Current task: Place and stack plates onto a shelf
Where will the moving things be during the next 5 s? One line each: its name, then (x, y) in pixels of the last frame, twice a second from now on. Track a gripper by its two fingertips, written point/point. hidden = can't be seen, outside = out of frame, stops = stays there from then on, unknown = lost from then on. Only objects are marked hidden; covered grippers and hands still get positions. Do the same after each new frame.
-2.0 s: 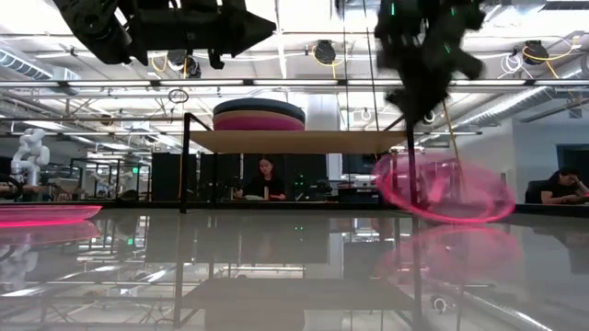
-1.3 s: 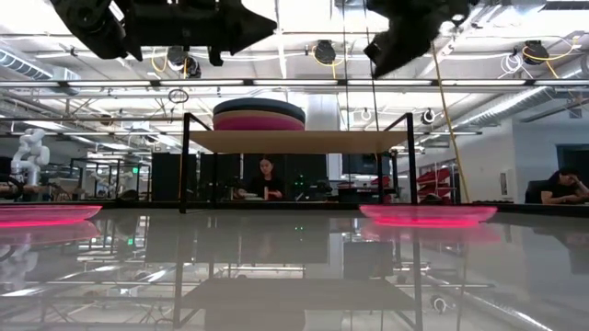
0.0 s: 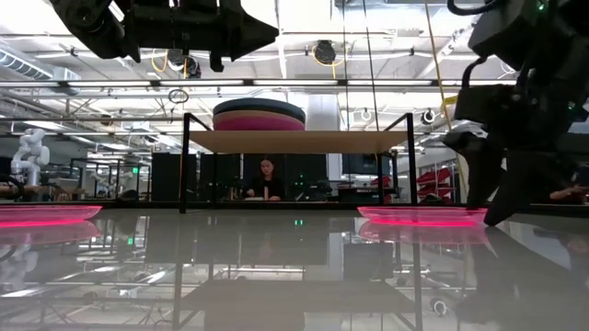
translucent pink plate: (424, 216) (431, 208) (396, 171) (362, 135) (355, 127) (354, 131) stops
robot's left gripper: (274, 35)/(277, 30) (274, 35)/(277, 30) (274, 35)/(277, 29) (274, 34)/(277, 29) (274, 35)/(277, 29) (275, 37)/(277, 32) (273, 69)/(276, 65) (224, 100)/(228, 100) (148, 155)/(154, 153) (68, 209)/(77, 212) (61, 218)/(66, 221)
robot's right gripper: (490, 219)/(472, 212) (462, 200)/(462, 200) (364, 100)/(364, 100) (355, 120)/(355, 120) (351, 117)/(351, 117) (344, 102)/(345, 98) (361, 74)/(360, 71) (370, 75)/(368, 73) (373, 79)/(371, 77) (372, 77)/(369, 75) (371, 72)/(368, 71)

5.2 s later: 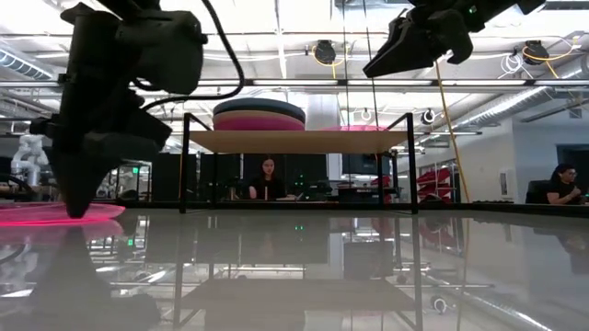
translucent pink plate: (51, 213) (257, 97) (313, 48) (351, 60) (360, 100) (353, 130) stops
robot's left gripper: (78, 215)/(78, 215) (266, 69)/(266, 69) (328, 14)/(328, 14) (341, 60)/(341, 60) (348, 86)/(349, 88) (334, 63)/(336, 67) outside (245, 8)/(248, 1) (246, 5)/outside (247, 6)/outside (249, 21)/(253, 14)
robot's right gripper: (371, 72)/(367, 71) (389, 36)/(387, 35) (433, 2)/(433, 5) (443, 1)/(442, 5) (439, 1)/(440, 4) (439, 1)/(439, 4) (438, 11)/(438, 14) outside/(428, 7) outside/(573, 74) outside outside

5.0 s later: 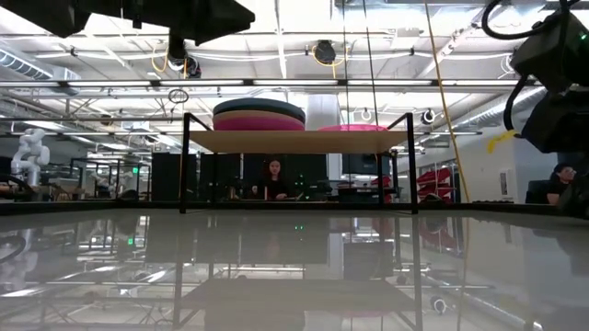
translucent yellow-green plate: hidden hidden hidden hidden (343, 105) (347, 115) (350, 126) stops
robot's left gripper: (249, 21)/(253, 14) (251, 17)/(254, 10) (251, 16)/(255, 10) (251, 16)/(255, 9) (251, 18)/(255, 11) (252, 25)/(256, 19) (253, 23)/(256, 17) (242, 55)/(245, 53) (163, 100)/(165, 93) outside outside
robot's right gripper: outside outside (533, 89)/(533, 89) (371, 51)/(371, 51) (354, 89)/(354, 89) (362, 128)/(362, 128) (365, 114)/(369, 115) (373, 9)/(371, 16) (398, 10)/(393, 19) (399, 17)/(394, 24) (401, 24)/(395, 31)

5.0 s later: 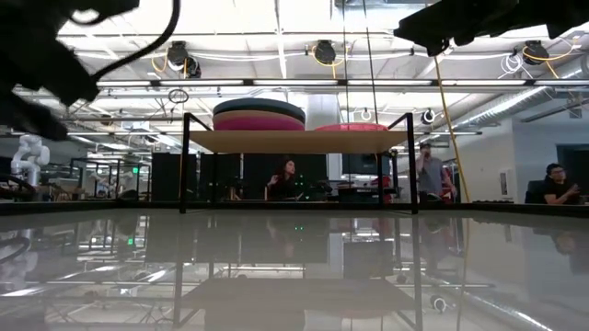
translucent orange plate: hidden hidden hidden (75, 147) (316, 51) (342, 74) (357, 96) (354, 114) (352, 125) stops
robot's left gripper: outside outside outside (64, 155)/(63, 155) (289, 45)/(289, 45) (321, 49)/(321, 49) (328, 109)/(328, 109) (320, 122)/(324, 118) (336, 64)/(341, 58) outside outside
robot's right gripper: (401, 24)/(395, 31) (402, 28)/(396, 35) (402, 32)/(396, 39) (402, 32)/(396, 39) outside outside outside outside outside (447, 18)/(440, 24) (450, 18)/(443, 26)

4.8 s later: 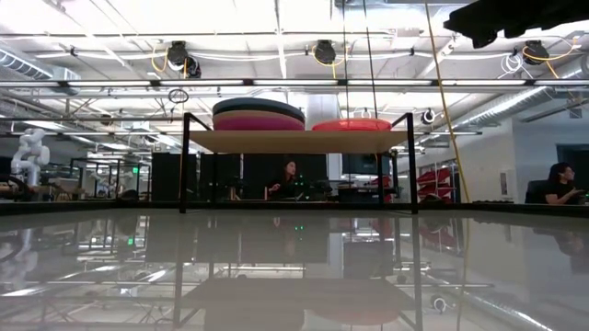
robot's left gripper: outside (189, 20)/(189, 11) (175, 40)/(175, 31) stops
robot's right gripper: (451, 18)/(443, 25) (460, 9)/(452, 19) (467, 13)/(459, 21) (456, 103)/(449, 106) (456, 109)/(448, 112) stops

